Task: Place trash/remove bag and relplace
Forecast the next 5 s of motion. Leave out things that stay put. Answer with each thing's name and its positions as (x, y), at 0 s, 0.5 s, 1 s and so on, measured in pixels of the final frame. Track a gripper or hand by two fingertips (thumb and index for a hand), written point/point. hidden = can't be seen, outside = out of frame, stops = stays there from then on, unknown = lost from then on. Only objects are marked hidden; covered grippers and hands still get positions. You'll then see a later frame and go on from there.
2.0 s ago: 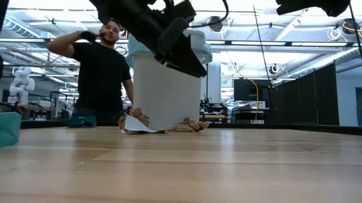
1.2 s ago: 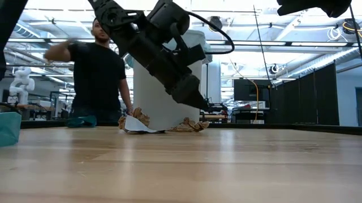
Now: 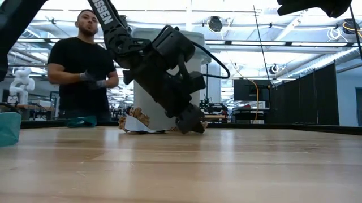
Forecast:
flat crumpled brown paper: (189, 126) (190, 126) (197, 126) (204, 127) (204, 126) (203, 127) (201, 127) (203, 127) (229, 110) (232, 55) (209, 10)
hand on the left: (87, 71)/(96, 80) (79, 64)/(90, 69) (81, 59)/(94, 62) (95, 62)/(107, 64) (103, 72)/(111, 76) (104, 87)/(108, 93) (106, 103)/(106, 111) (113, 75)/(120, 80) (83, 97)/(84, 105) (104, 73)/(108, 79) (98, 86)/(101, 93)
hand on the right: (97, 81)/(89, 86) (104, 86)/(101, 92) (115, 94)/(114, 102) (126, 103)/(128, 111) (132, 107)/(134, 113) outside outside outside (130, 63)/(134, 59) (122, 104)/(124, 112) (125, 67)/(129, 74)
robot's left gripper: (198, 122)/(204, 129) (201, 119)/(208, 124) (207, 127)/(214, 132) (226, 111)/(232, 114) (219, 101)/(225, 107) (216, 109)/(221, 113) (214, 123)/(219, 127) (216, 133)/(218, 134) (247, 111)/(247, 111) (254, 47)/(254, 47) outside

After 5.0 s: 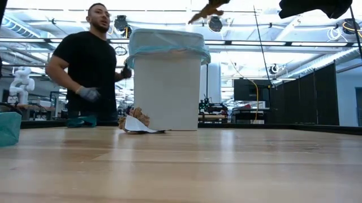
flat crumpled brown paper: (210, 9) (191, 20) (181, 30) hidden hidden hidden hidden hidden hidden hidden hidden
hand on the left: (97, 88)/(100, 96) (111, 53)/(117, 59) (90, 113)/(88, 120) (101, 111)/(99, 119) (98, 105)/(96, 113) (96, 95)/(94, 103) (110, 80)/(114, 84) (91, 98)/(93, 105) (60, 111)/(56, 117) (77, 111)/(73, 118) (92, 109)/(89, 117)
hand on the right: (126, 64)/(130, 71) (119, 108)/(120, 114) (127, 104)/(129, 111) (128, 108)/(131, 114) (129, 110)/(132, 116) (129, 111)/(131, 117) (126, 106)/(128, 113) (123, 99)/(125, 105) (122, 105)/(126, 112) (124, 108)/(127, 115) outside
robot's left gripper: outside (205, 15)/(205, 15) (192, 27)/(192, 27) (180, 32)/(180, 32) (169, 48)/(169, 48) (166, 50)/(171, 48) (168, 23)/(172, 21) outside (160, 51)/(162, 48) (140, 90)/(143, 91) (135, 100)/(139, 101)

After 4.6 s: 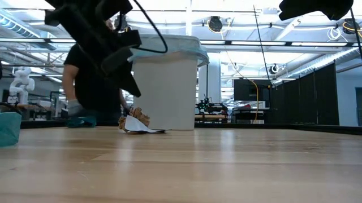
crumpled brown paper ball: (135, 120) (135, 120) (135, 120) (135, 120) (135, 121) (135, 121) (136, 121) (143, 117) (168, 92) (184, 58) (200, 23)
white paper scrap: (140, 126) (140, 126) (140, 126) (140, 126) (140, 126) (140, 126) (141, 126) (144, 126) (152, 127) stops
hand on the left: (83, 110)/(80, 117) (94, 109)/(92, 116) (102, 109)/(100, 116) (97, 111)/(94, 117) (92, 112)/(89, 119) (84, 114)/(81, 121) (82, 112)/(79, 120) (84, 113)/(81, 120) (80, 110)/(77, 118) (72, 110)/(68, 118) (63, 109)/(59, 117)
hand on the right: (125, 109)/(128, 115) outside outside outside outside outside outside outside (100, 109)/(102, 115) (112, 104)/(114, 111) (124, 100)/(125, 107)
robot's left gripper: (137, 94)/(140, 95) (135, 105)/(139, 108) (139, 109)/(143, 114) (138, 108)/(143, 113) (138, 108)/(143, 113) (138, 112)/(143, 116) (140, 115)/(140, 115) (146, 111)/(146, 111) (171, 81)/(171, 81) (193, 39)/(193, 39) (202, 7)/(202, 7)

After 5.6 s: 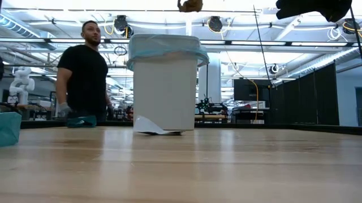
crumpled brown paper ball: (191, 3) (170, 34) hidden hidden hidden hidden hidden hidden hidden hidden hidden
hand on the left: (71, 110)/(67, 117) (83, 108)/(80, 117) (81, 108)/(78, 117) (77, 109)/(74, 117) (70, 112)/(66, 119) (73, 112)/(69, 119) (78, 110)/(74, 119) stops
hand on the right: (109, 109)/(111, 117) (111, 111)/(114, 118) (108, 111)/(110, 118) (104, 110)/(106, 117) (101, 110)/(104, 117) (99, 111)/(102, 118) (100, 110)/(103, 117) (108, 109)/(112, 114) (112, 108)/(117, 113) (112, 109)/(117, 114) (108, 109)/(113, 114)
robot's left gripper: outside (171, 25)/(171, 25) (165, 34)/(166, 34) (165, 35)/(165, 35) (167, 35)/(167, 35) (168, 35)/(169, 34) (166, 36)/(170, 35) (184, 15)/(186, 11) (196, 31)/(197, 28) (170, 85)/(170, 87) (155, 99)/(157, 100)

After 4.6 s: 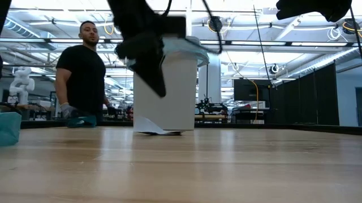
white paper scrap: (152, 127) (152, 127) (152, 127) (152, 128) (152, 128) (156, 123) (161, 116) hidden hidden hidden hidden
hand on the left: (77, 110)/(74, 118) (78, 110)/(74, 118) (76, 112)/(74, 119) (80, 111)/(77, 119) (83, 111)/(80, 118) (89, 110)/(86, 117) (96, 108)/(93, 116) (98, 107)/(96, 115) (93, 106)/(92, 114) (70, 108)/(67, 116) (62, 109)/(59, 117)
hand on the right: (112, 109)/(117, 114) (107, 109)/(111, 114) (102, 109)/(106, 115) outside outside outside (123, 114)/(126, 119) (124, 114)/(128, 120) (116, 111)/(119, 117) (105, 109)/(106, 116) (102, 109)/(103, 117)
robot's left gripper: (164, 93)/(163, 96) (154, 91)/(156, 90) (140, 100)/(144, 96) (135, 118)/(139, 116) (137, 125)/(142, 123) (148, 122)/(149, 121) (171, 81)/(171, 81) outside outside (158, 23)/(158, 23) (164, 43)/(164, 43)

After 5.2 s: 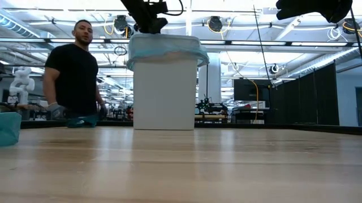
hand on the left: (64, 108)/(62, 117) (74, 92)/(77, 99) (81, 84)/(87, 90) (78, 95)/(79, 104) (63, 98)/(64, 106) (58, 99)/(57, 105) (75, 90)/(76, 96) (74, 104)/(70, 111) (70, 102)/(66, 108) (71, 106)/(66, 112) (72, 110)/(68, 116)
hand on the right: (102, 109)/(103, 117) (108, 106)/(109, 113) (112, 105)/(114, 112) (115, 100)/(119, 107) (110, 99)/(115, 105) (104, 108)/(106, 114) (120, 95)/(123, 101) (120, 99)/(122, 106) (121, 115)/(123, 120) (109, 117)/(111, 122) (98, 116)/(99, 121)
robot's left gripper: (163, 45)/(163, 45) (161, 48)/(161, 48) (161, 48)/(161, 48) (160, 48)/(161, 48) (159, 47)/(163, 48) (165, 37)/(169, 36) (155, 15)/(159, 10) outside outside (134, 23)/(139, 21) (128, 38)/(135, 37)
robot's right gripper: (277, 7)/(277, 16) (277, 7)/(277, 16) (277, 7)/(277, 16) (277, 7)/(277, 16) (276, 6)/(277, 16) (276, 6)/(277, 16) (261, 22)/(265, 30) (247, 4)/(250, 13) (239, 32)/(240, 42) (244, 44)/(244, 51) (242, 41)/(245, 48)

